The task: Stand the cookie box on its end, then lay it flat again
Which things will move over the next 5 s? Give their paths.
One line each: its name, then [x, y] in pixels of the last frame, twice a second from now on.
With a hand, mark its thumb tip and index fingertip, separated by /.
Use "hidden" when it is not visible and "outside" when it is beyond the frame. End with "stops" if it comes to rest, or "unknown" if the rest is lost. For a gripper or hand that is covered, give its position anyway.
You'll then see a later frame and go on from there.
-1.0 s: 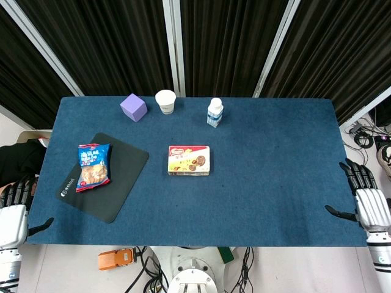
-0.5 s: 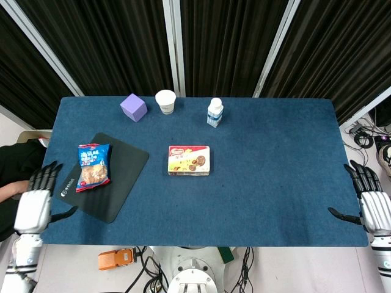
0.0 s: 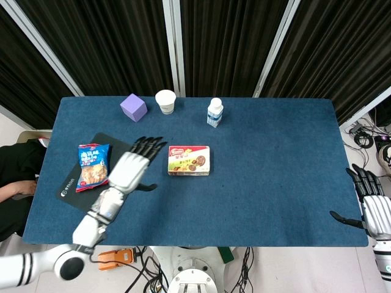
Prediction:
yellow and red cookie box: [189, 161] [189, 161] [189, 161] [189, 161] [193, 158] [202, 157] [207, 156] [200, 154] [194, 150] stops
left robot hand: [157, 186]/[167, 142] [195, 183]/[212, 144] [200, 174]/[206, 140] [201, 172]/[206, 143] [203, 171]/[212, 142] [212, 169]/[211, 137] [214, 166]/[207, 133] [206, 162]/[197, 131] [198, 162]/[192, 127] [192, 162]/[188, 125] [186, 165]/[187, 125]

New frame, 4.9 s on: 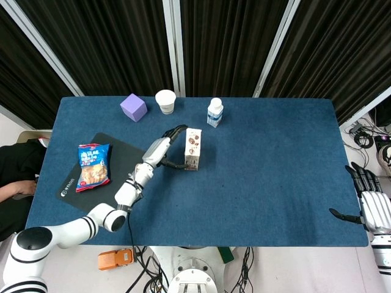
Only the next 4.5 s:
yellow and red cookie box: [192, 149] [192, 149] [192, 149] [192, 149] [192, 150] [194, 148] [203, 152] [202, 156] [195, 158] [192, 159]
left robot hand: [189, 166]/[188, 126] [175, 161]/[183, 119] [182, 161]/[193, 121] [190, 161]/[200, 122] [191, 161]/[198, 127] [192, 157]/[193, 125] [198, 163]/[195, 131] [195, 168]/[191, 137] [185, 170]/[184, 135] [165, 164]/[164, 125]

